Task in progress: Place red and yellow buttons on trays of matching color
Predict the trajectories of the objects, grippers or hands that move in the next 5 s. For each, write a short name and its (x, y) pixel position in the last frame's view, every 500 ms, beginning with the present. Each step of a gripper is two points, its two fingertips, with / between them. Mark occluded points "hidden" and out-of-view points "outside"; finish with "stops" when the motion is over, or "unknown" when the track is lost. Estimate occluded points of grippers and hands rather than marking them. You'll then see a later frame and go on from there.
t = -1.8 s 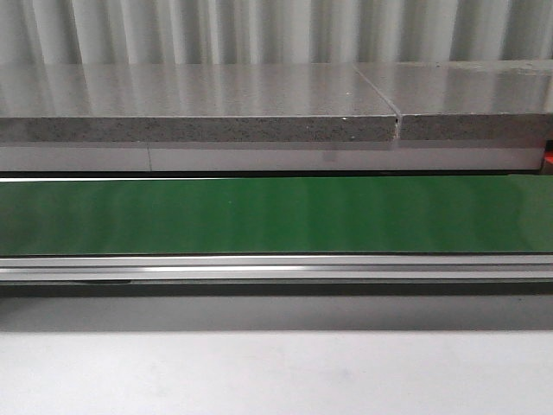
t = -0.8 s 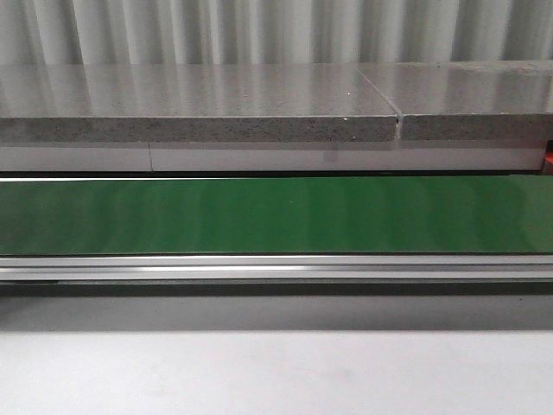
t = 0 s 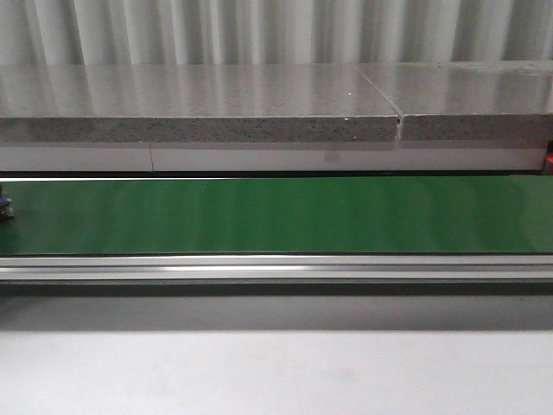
red mushroom button with yellow tab: (0, 182) (17, 180) (45, 180) (78, 179) (112, 178) (145, 178) (178, 178) (212, 178) (247, 177) (282, 177) (317, 177)

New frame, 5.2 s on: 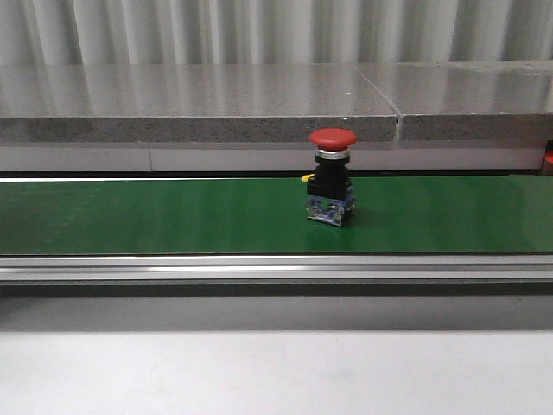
red mushroom button with yellow tab: (331, 176) (365, 176) (402, 176) (438, 176) (473, 176) (507, 176) hidden hidden hidden hidden hidden
yellow mushroom button: hidden hidden (0, 188) (29, 187) (62, 187) (96, 186) (131, 186) (166, 185) (202, 185) (237, 184) (272, 184)

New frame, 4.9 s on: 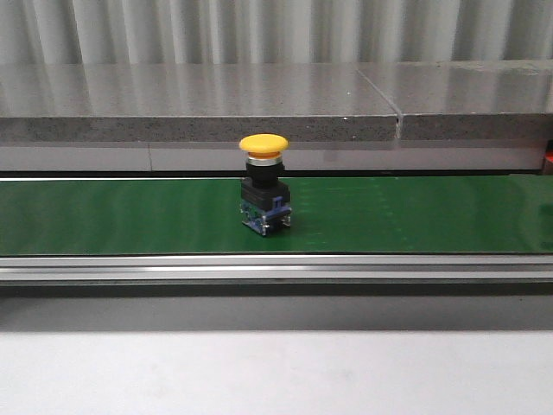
yellow mushroom button: (265, 184) (300, 184) (334, 183) (370, 183) (405, 183) (441, 183) (477, 182) (504, 182) (540, 169) hidden hidden
right gripper: outside outside outside outside outside outside (534, 164)/(551, 158) (518, 178)/(548, 172) (521, 177)/(549, 170) outside outside

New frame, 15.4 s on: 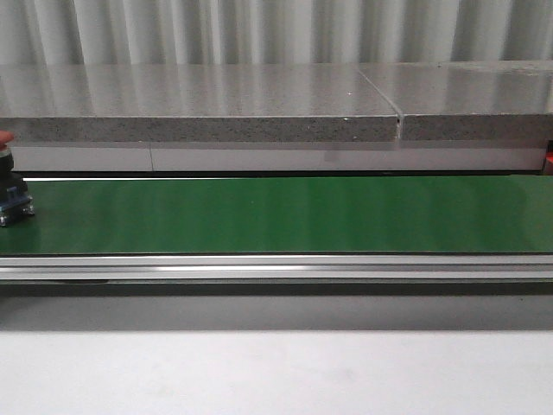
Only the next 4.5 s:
red mushroom button: (2, 179) (34, 178) (66, 178) (98, 177) (133, 177) (167, 177) (202, 176) (234, 176) (265, 176) (298, 176)

